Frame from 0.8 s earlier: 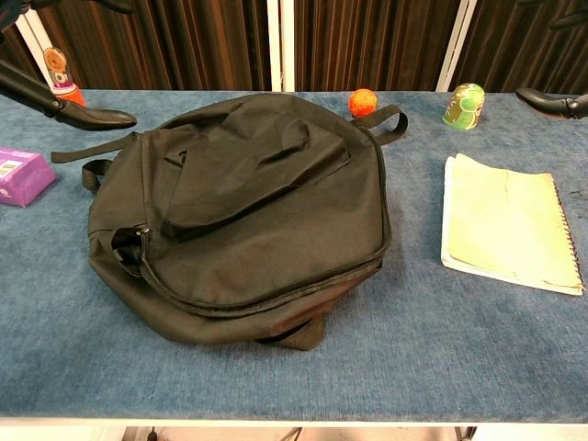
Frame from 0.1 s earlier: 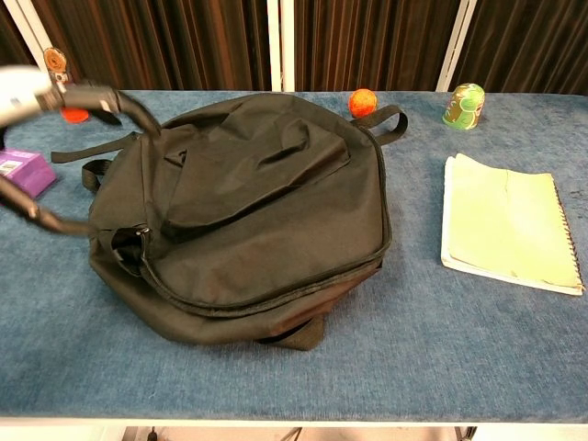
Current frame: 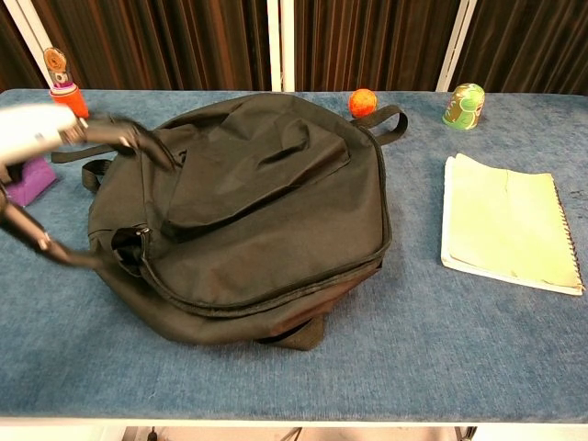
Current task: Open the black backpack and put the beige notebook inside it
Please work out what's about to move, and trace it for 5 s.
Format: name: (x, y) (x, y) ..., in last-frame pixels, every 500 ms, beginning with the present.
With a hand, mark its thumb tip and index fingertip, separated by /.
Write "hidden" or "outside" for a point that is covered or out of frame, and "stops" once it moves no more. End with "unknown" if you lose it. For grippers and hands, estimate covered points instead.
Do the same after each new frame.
black backpack: (241, 217) (241, 217) (239, 217) (237, 209) (236, 189) (235, 176) (235, 180) (235, 182) (235, 181) (235, 177) (234, 173)
beige spiral notebook: (508, 225) (508, 225) (508, 225) (508, 225) (508, 225) (508, 225) (503, 224) (478, 215) (443, 186) (420, 161) (413, 155)
left robot hand: (101, 263)/(175, 168) (179, 304)/(240, 222) (219, 288)/(256, 235) (216, 195)/(223, 155) (202, 121)/(195, 86) (198, 98)/(186, 70) (202, 105)/(189, 79) (205, 110)/(192, 83) (205, 107)/(192, 81) (199, 101)/(187, 75) (193, 97)/(181, 71)
right robot hand: outside outside outside outside outside (586, 251)/(548, 196) (571, 247)/(508, 192) (533, 243)/(476, 193) (481, 210)/(434, 172) (435, 179)/(406, 154) (416, 172)/(407, 157)

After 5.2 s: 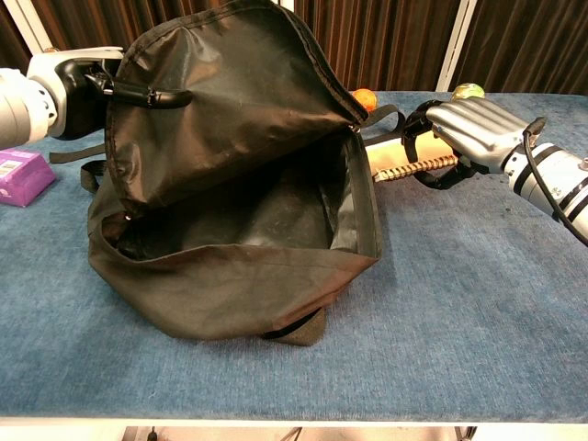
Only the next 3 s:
black backpack: (233, 172) (231, 168) (229, 164) (228, 161) stops
beige spiral notebook: (413, 155) (434, 160) (435, 143) (361, 153) (274, 192) (258, 196) (261, 196)
left robot hand: (191, 96)/(179, 70) (183, 93)/(172, 65) (189, 76)/(177, 49) (186, 56)/(175, 29) (176, 45)/(165, 20) (169, 41)/(159, 16) (162, 54)/(153, 27)
right robot hand: (413, 172)/(413, 161) (445, 168)/(444, 154) (478, 145)/(472, 117) (437, 153)/(418, 117) (332, 179)/(314, 158) (313, 189)/(293, 178) (324, 195)/(272, 113)

